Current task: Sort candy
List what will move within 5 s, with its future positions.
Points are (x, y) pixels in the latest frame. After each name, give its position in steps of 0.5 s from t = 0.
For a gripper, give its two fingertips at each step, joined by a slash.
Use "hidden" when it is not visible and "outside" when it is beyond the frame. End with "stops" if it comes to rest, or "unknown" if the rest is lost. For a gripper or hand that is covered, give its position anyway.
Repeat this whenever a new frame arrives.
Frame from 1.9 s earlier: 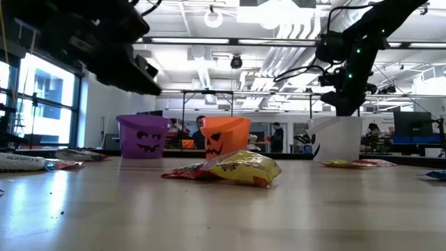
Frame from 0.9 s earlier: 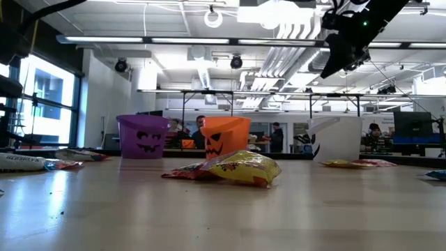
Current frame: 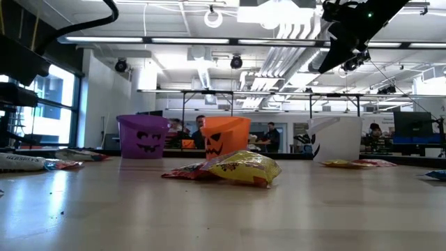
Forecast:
red candy packet: hidden (25, 139) (144, 101) (151, 103) (150, 115) hidden hidden hidden hidden hidden hidden
white Hershey's bar: (78, 155) (78, 155) (78, 155) (78, 155) (78, 155) (78, 155) (78, 155) (78, 155) (88, 154) (100, 152) (105, 154)
red candy packet: (93, 155) (93, 155) (93, 155) (93, 155) (93, 155) (93, 155) (93, 155) (93, 155) (108, 156) (127, 157) (131, 157)
robot's left gripper: outside (24, 132)/(24, 132) (161, 93)/(161, 93) (144, 101)/(144, 101) (140, 112)/(140, 112) (148, 99)/(150, 100) (111, 105)/(106, 105) (98, 144)/(89, 149) (96, 156)/(90, 160) (118, 149)/(118, 149) (129, 139)/(129, 139)
robot's right gripper: (320, 72)/(320, 72) (321, 72)/(321, 72) (321, 72)/(321, 72) (292, 77)/(292, 77) (279, 79)/(279, 79) (277, 77)/(277, 77) (276, 77)/(276, 77) (276, 75)/(276, 75) (276, 73)/(276, 73) (280, 78)/(280, 78) (281, 97)/(281, 97)

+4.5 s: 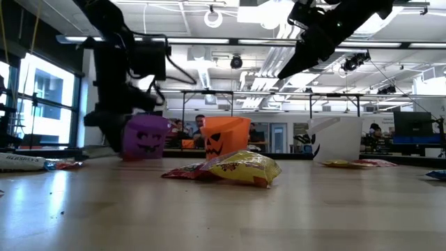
white Hershey's bar: (100, 152) (105, 154) (110, 157) (122, 147) (167, 92) (211, 37) (232, 9) (232, 9) (230, 7) (231, 6) (234, 10)
red candy packet: (127, 157) (131, 157) (134, 158) stops
robot's left gripper: (118, 149)/(118, 149) (129, 139)/(129, 139) (123, 156)/(119, 157) (125, 163)/(120, 165) (194, 118)/(194, 118) (230, 18)/(230, 17) outside stops
robot's right gripper: (280, 78)/(280, 78) (281, 97)/(281, 97) (284, 104)/(284, 104) (283, 103)/(283, 103) (280, 93)/(279, 93) (272, 51)/(269, 58) (271, 22)/(266, 32) (236, 14)/(232, 26) (243, 11)/(238, 24) outside/(233, 14) outside/(220, 6)

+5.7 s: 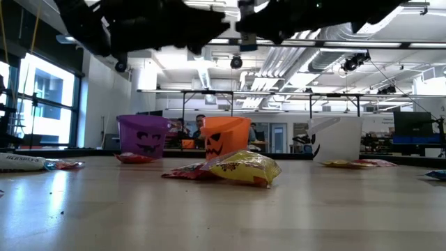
white Hershey's bar: (247, 23) (301, 81) hidden hidden hidden hidden hidden hidden hidden hidden hidden
yellow candy packet: hidden hidden hidden hidden hidden hidden hidden hidden (407, 142) (358, 131) (276, 115)
robot's left gripper: (230, 24)/(225, 16) (214, 60)/(209, 54) (213, 60)/(206, 54) (213, 64)/(205, 58) (213, 64)/(205, 59) (213, 66)/(205, 60) (212, 68)/(204, 62) (211, 73)/(203, 68) (202, 83)/(196, 81) (185, 89)/(181, 87) (185, 89)/(182, 87)
robot's right gripper: (237, 27)/(237, 29) (304, 94)/(305, 93) (326, 128)/(327, 128) (326, 112)/(334, 110) (345, 93)/(345, 93) (437, 105)/(434, 110) outside outside outside (261, 111)/(261, 111) (230, 93)/(230, 93)

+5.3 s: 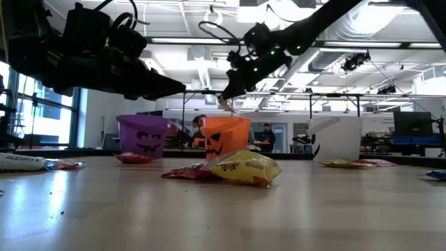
robot's left gripper: (185, 89)/(182, 87) (185, 90)/(181, 88) (184, 92)/(181, 90) (197, 105)/(194, 104) (201, 107)/(200, 107) (201, 108)/(200, 107) (201, 108)/(200, 108) (200, 108)/(199, 108) (200, 109)/(199, 108) (197, 113)/(196, 112) (196, 114)/(195, 114)
robot's right gripper: (220, 99)/(220, 99) (219, 112)/(222, 112) (251, 92)/(251, 92) (312, 102)/(312, 102) (414, 106)/(414, 107) outside outside outside outside (368, 113)/(368, 113) (320, 104)/(320, 104)

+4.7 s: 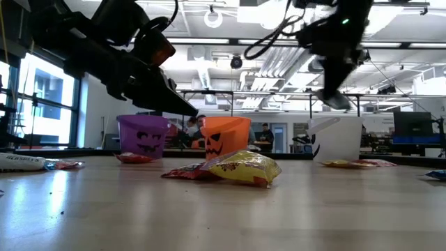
white Hershey's bar: (333, 100) (325, 107) hidden hidden hidden hidden hidden hidden hidden hidden hidden
yellow candy packet: hidden hidden hidden hidden hidden hidden hidden (2, 184) (63, 155) (138, 119) (214, 82)
robot's left gripper: (196, 114)/(195, 114) (196, 114)/(195, 114) (196, 114)/(195, 114) (195, 115)/(194, 114) (135, 99)/(131, 98) (6, 135)/outside outside outside (4, 182)/(4, 182) (183, 90)/(183, 90) (210, 68)/(210, 68)
robot's right gripper: (328, 98)/(328, 98) (322, 106)/(322, 106) (326, 122)/(328, 120) (319, 97)/(324, 95) (305, 89)/(305, 89) (305, 72)/(305, 72) stops

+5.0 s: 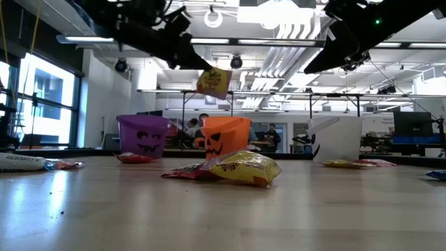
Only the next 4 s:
white Hershey's bar: (21, 162) (21, 162) (21, 162) (21, 162) (21, 162) (20, 162) (18, 162) (90, 139) (198, 77)
robot's left gripper: (210, 68)/(210, 68) (225, 102)/(225, 102) (226, 106)/(228, 106) (208, 94)/(208, 95) (121, 106)/(116, 105) (30, 141)/(18, 139) (5, 159)/outside (55, 150)/(55, 150) (206, 70)/(206, 70)
robot's right gripper: (305, 72)/(305, 72) (305, 72)/(305, 72) (305, 72)/(305, 72) (287, 83)/(287, 83) (284, 98)/(284, 98) (283, 97)/(283, 97) (283, 97)/(283, 97) (282, 95)/(282, 95) (266, 71)/(266, 74)

